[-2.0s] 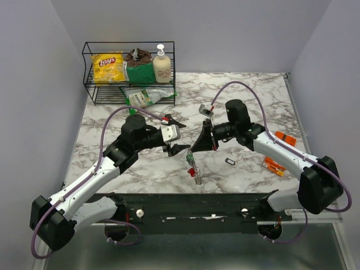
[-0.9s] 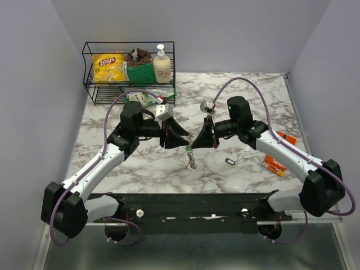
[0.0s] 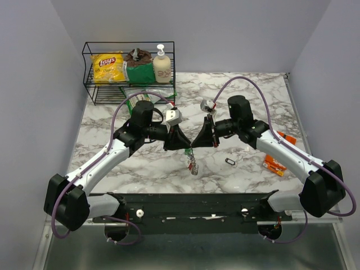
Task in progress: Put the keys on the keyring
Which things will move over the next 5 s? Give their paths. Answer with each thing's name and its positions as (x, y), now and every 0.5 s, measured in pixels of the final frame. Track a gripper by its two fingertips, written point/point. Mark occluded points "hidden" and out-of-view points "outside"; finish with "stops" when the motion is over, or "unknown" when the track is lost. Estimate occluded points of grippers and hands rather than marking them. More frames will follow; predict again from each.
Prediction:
large metal keyring with tagged keys: (192, 157) (192, 157) (191, 155) (190, 151) (186, 145) (181, 140) (179, 138) (178, 142) stops
robot's left gripper: (191, 143)/(191, 146) (192, 145)/(192, 147) (192, 145)/(192, 145) (190, 142)/(190, 142) (187, 137)/(187, 137) (178, 130)/(178, 130) (176, 128)/(176, 128) (175, 131)/(175, 131) (177, 134)/(177, 134) stops
robot's right gripper: (191, 145)/(191, 145) (192, 146)/(192, 146) (192, 145)/(192, 145) (194, 148)/(194, 135) (194, 148)/(195, 132) (192, 140)/(198, 129) (192, 133)/(202, 125) (199, 144)/(211, 140) (216, 152)/(230, 153) (228, 162)/(242, 168) (233, 163)/(243, 169)

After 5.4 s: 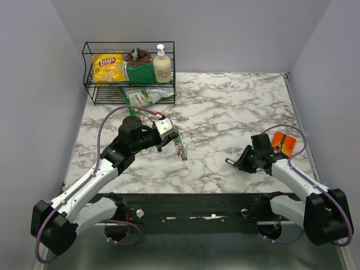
robot's right gripper: (236, 165)/(240, 167) (237, 164)/(238, 165) (236, 163)/(237, 163) (235, 162)/(236, 163) (234, 160)/(235, 161) (234, 154)/(238, 156) (233, 159)/(239, 162) (232, 160)/(235, 162) (233, 161)/(233, 162) (232, 161)/(232, 161) (230, 154)/(230, 154)

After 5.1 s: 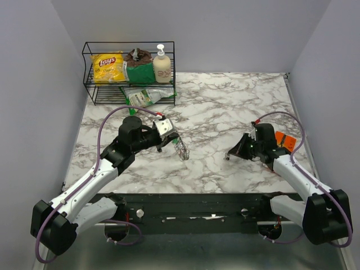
large metal keyring with tagged keys: (181, 145) (183, 147) (184, 152) stops
key with black tag: (227, 156) (221, 143) (208, 142) (204, 148) (199, 149) (196, 150) (193, 150) (190, 149) stops
robot's left gripper: (179, 135)/(179, 135) (181, 138)/(181, 138) (183, 144)/(183, 144) (184, 146)/(184, 146) stops
robot's right gripper: (230, 151)/(230, 151) (225, 135)/(225, 135) (209, 136)/(209, 136) (205, 142)/(205, 142) (199, 143)/(199, 143) (196, 143)/(196, 143) (192, 143)/(192, 143) (189, 143)/(189, 143) (188, 142)/(188, 142) stops

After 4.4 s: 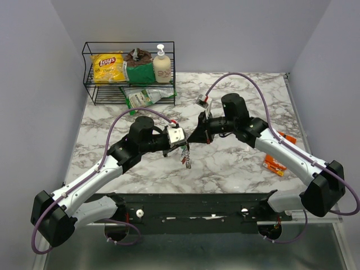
large metal keyring with tagged keys: (187, 153) (186, 154) (186, 154) (187, 154) (188, 154) (189, 154) (189, 156) (191, 158) (191, 160) stops
key with black tag: (188, 146) (189, 146) (190, 147) (190, 148) (190, 149) (190, 149) (190, 151) (192, 156) (193, 157) stops
robot's left gripper: (187, 143)/(187, 143) (186, 144)/(186, 144) (186, 144)/(186, 144) (186, 144)/(186, 144) (186, 145)/(186, 145) (187, 144)/(187, 144) (189, 145)/(189, 145) (191, 150)/(191, 150) (193, 152)/(193, 152) stops
robot's right gripper: (187, 140)/(187, 140) (188, 139)/(188, 139) (190, 141)/(190, 141) (190, 141)/(190, 141) (191, 143)/(191, 142) (191, 146)/(197, 136) (195, 148)/(202, 132) (195, 152)/(197, 139) (196, 153)/(196, 146) (195, 154)/(196, 147) (194, 155)/(195, 149)

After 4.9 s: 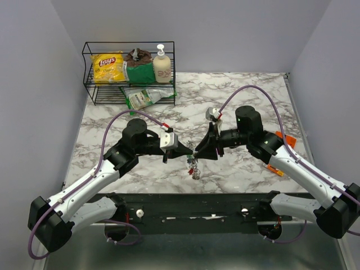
robot's left gripper: (193, 152)/(193, 152) (194, 152)/(194, 152) (194, 152)/(194, 152) (194, 152)/(194, 152) (193, 140)/(193, 150) (193, 133)/(193, 144) (194, 141)/(193, 149) (199, 145)/(198, 151) (200, 149)/(200, 151) (200, 151)/(200, 151) (200, 148)/(200, 148)
robot's right gripper: (195, 156)/(195, 149) (194, 153)/(194, 150) (194, 152)/(194, 152) (194, 152)/(194, 152) (194, 150)/(194, 150) (196, 152)/(196, 152) (199, 153)/(199, 153) (199, 153)/(199, 153) (199, 152)/(199, 152) (199, 152)/(199, 152) (200, 153)/(202, 146)

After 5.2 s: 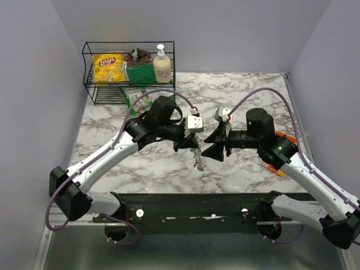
large metal keyring with tagged keys: (197, 154) (204, 150) (201, 146) (198, 145) (194, 145) (192, 144) (192, 143) (192, 143) (192, 146) (192, 149) (192, 149)
key with black tag: (199, 151) (202, 147) (201, 143) (197, 142) (194, 141) (192, 140) (192, 140) (191, 142) stops
robot's left gripper: (199, 146)/(199, 146) (201, 140)/(201, 140) (198, 136)/(198, 136) (186, 127)/(186, 127) (187, 135)/(187, 135) (188, 134)/(188, 134) (188, 133)/(188, 133) (188, 132)/(188, 132) (189, 136)/(189, 136) stops
robot's right gripper: (201, 153)/(204, 141) (204, 148)/(209, 134) (204, 145)/(210, 131) (203, 141)/(208, 128) (197, 132)/(198, 120) (195, 133)/(194, 129) (194, 135)/(194, 135) (194, 137)/(194, 137) (199, 140)/(198, 131) (195, 138)/(195, 133) (196, 139)/(195, 131)

